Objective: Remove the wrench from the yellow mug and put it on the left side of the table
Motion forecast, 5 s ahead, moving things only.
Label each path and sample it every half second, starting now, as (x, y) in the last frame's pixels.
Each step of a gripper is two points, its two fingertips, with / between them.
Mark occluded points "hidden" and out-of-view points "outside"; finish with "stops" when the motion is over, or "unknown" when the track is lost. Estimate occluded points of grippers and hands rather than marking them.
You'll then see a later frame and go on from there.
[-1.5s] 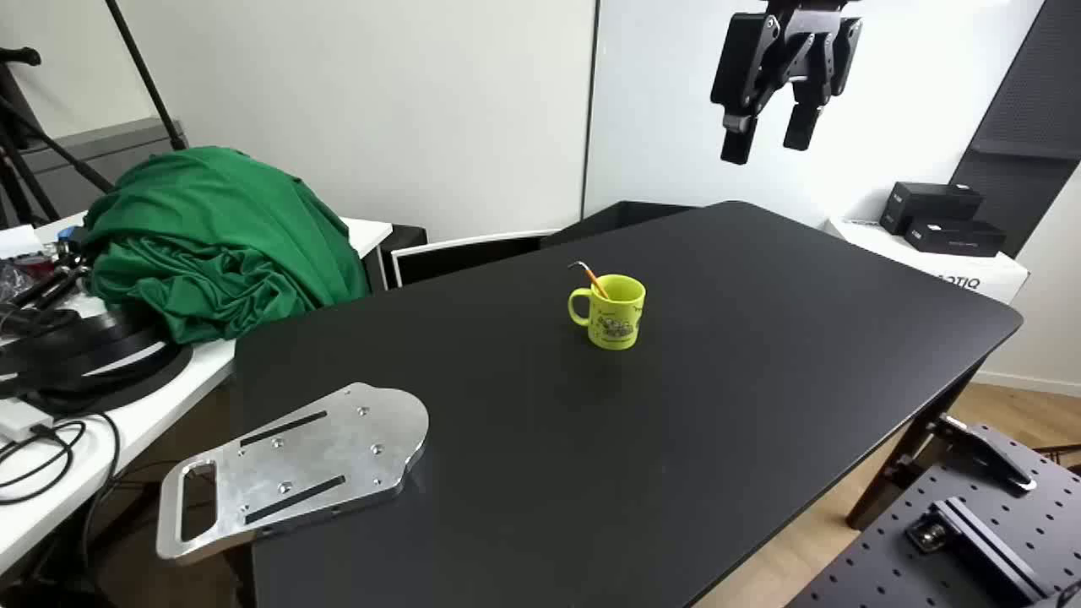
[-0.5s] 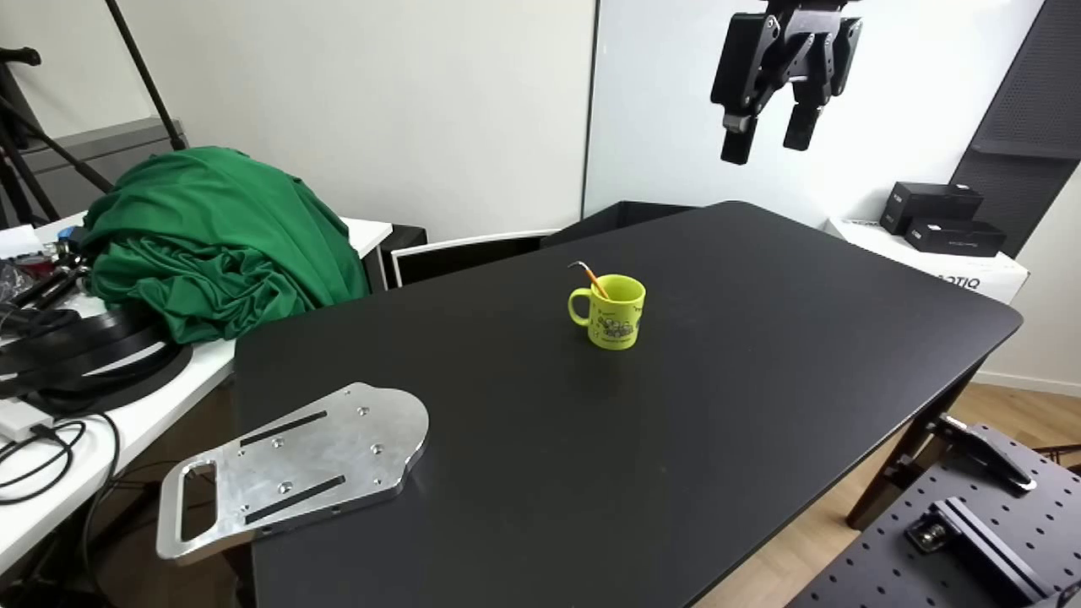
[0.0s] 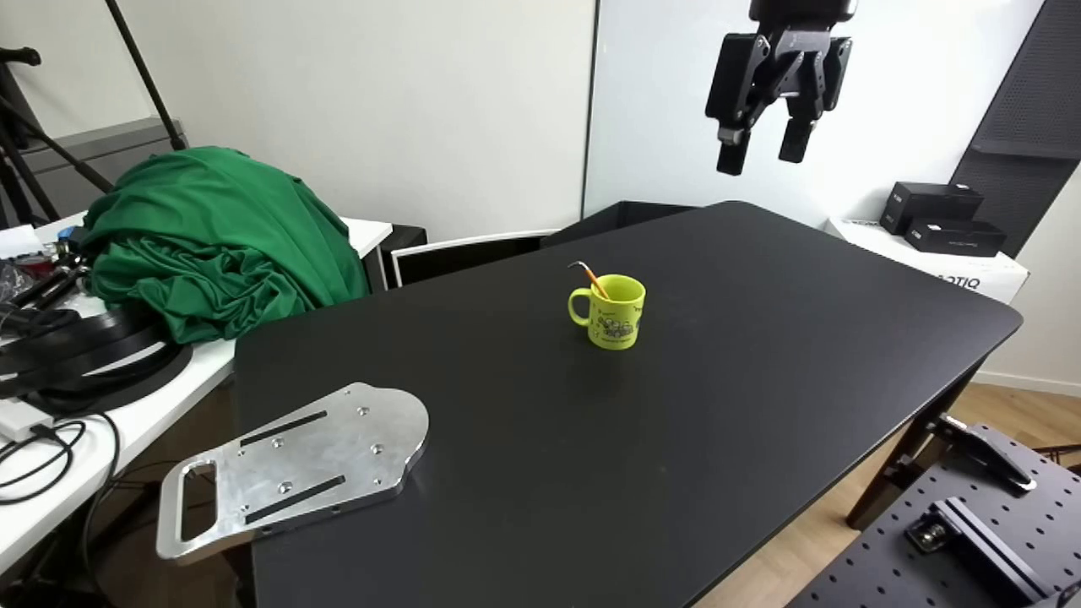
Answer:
gripper: (787, 162)/(731, 173) (753, 182)/(702, 192) (722, 184)/(678, 201) (689, 213)/(649, 231) (642, 231)/(603, 250) (607, 221)/(569, 241) (580, 227)/(542, 247) (567, 237)/(526, 255) (579, 248)/(536, 266) (590, 253)/(547, 271) (599, 260)/(556, 277)

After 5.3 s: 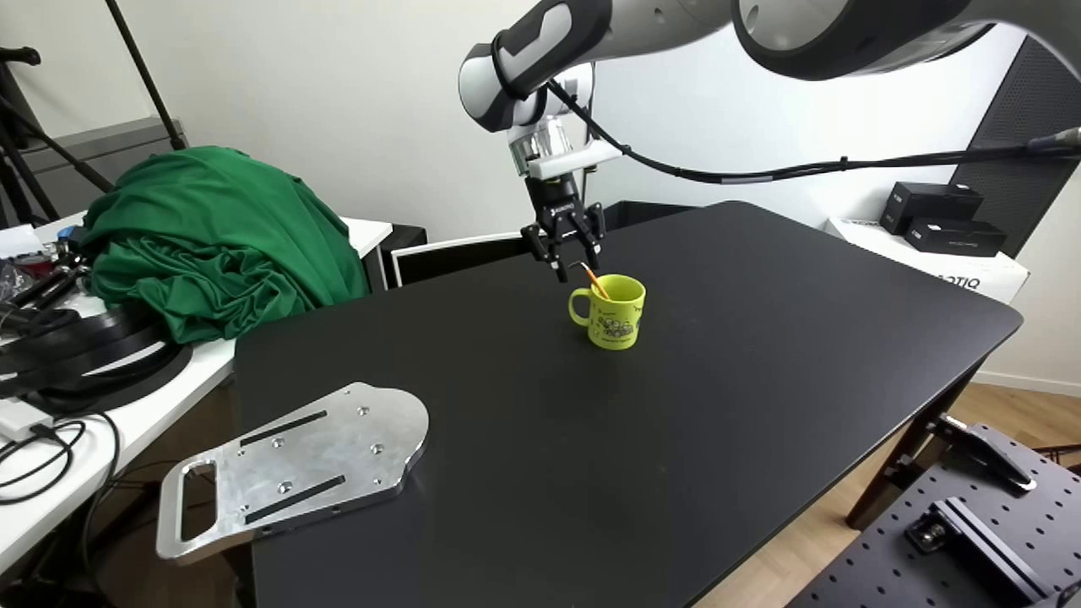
orange hex wrench: (601, 296) (601, 295) (603, 284) (583, 258) (562, 233) (537, 261) (507, 306) (481, 317) (481, 331) (483, 345) (494, 354)
gripper: (595, 270)/(566, 282) (587, 278)/(581, 281) (587, 265)/(583, 267) (579, 199)/(575, 200) (554, 165)/(550, 164) (527, 229)/(523, 229) (499, 272)/(495, 271) (481, 281)/(477, 279) (480, 300)/(476, 299) (495, 320)/(492, 319) (531, 331)/(528, 331)

